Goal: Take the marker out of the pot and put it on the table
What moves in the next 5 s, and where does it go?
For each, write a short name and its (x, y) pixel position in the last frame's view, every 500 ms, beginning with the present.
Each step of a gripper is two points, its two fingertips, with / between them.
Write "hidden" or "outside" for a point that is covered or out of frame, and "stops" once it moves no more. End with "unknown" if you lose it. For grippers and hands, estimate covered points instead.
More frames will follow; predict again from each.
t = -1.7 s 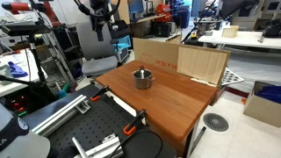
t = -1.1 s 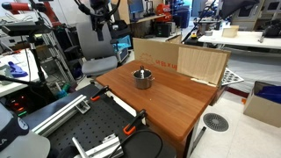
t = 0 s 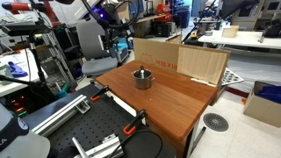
gripper: (131, 49)/(115, 57) (139, 48)/(122, 57) (146, 51)/(129, 60) (146, 58)/(130, 65) (147, 62)/(132, 69) (148, 62)/(133, 68) (149, 64)/(134, 67) (149, 65)/(133, 67) (149, 67)/(135, 68) (145, 68)/(140, 69) (144, 68)/(141, 68)

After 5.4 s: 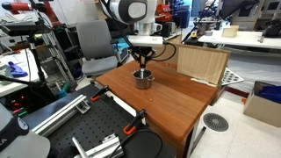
black and white marker: (142, 73) (134, 66) (126, 59) (120, 56) (118, 59) (117, 62) (119, 66) (122, 70) (124, 72) (126, 74) (126, 74)
gripper: (144, 67)/(141, 67) (141, 60)/(138, 60) (132, 48)/(129, 48) (122, 46)/(119, 45) (122, 51)/(119, 49) (123, 56)/(121, 55) (126, 62)/(124, 61) (128, 66)/(126, 65) (131, 68)/(129, 67) (133, 71)/(128, 68) (135, 71)/(127, 65)

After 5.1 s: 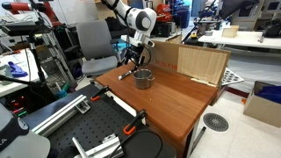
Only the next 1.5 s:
gripper: (135, 70)/(126, 65) (134, 66)/(125, 61) (132, 58)/(122, 54) (131, 56)/(120, 53)

